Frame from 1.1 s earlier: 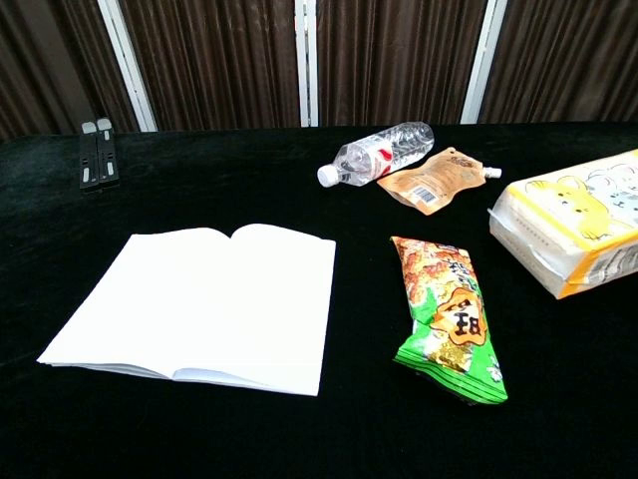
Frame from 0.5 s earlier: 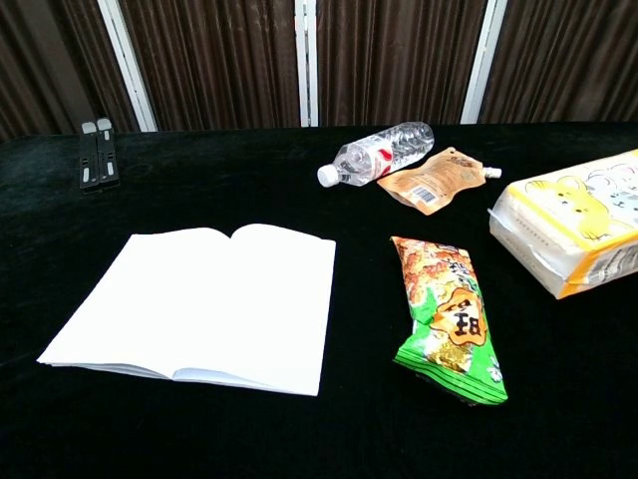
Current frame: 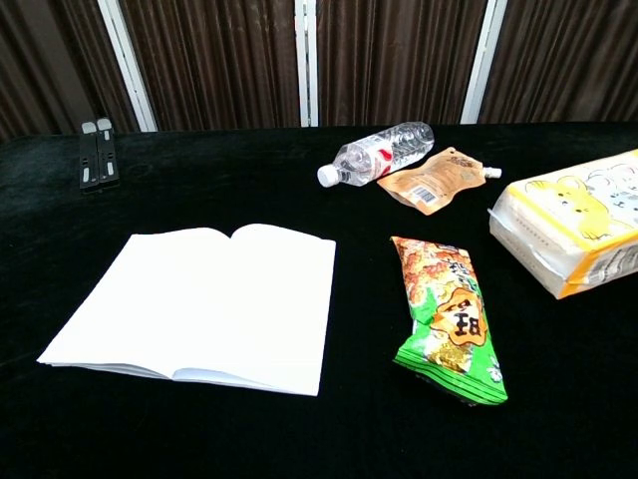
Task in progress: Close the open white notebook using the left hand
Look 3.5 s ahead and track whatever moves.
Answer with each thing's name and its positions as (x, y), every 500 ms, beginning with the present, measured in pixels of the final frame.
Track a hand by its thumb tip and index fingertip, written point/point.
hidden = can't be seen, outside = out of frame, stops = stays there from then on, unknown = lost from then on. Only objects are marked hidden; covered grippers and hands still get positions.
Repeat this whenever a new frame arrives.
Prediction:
white notebook: (206, 305) (206, 305) (206, 305) (205, 301) (202, 290) (222, 268) (255, 304) (255, 304)
left hand: outside (28, 361)/(89, 234) (68, 369)/(125, 258) (79, 356)/(134, 255) (82, 313)/(134, 232) (127, 262)/(182, 171) (143, 280)/(198, 156) outside

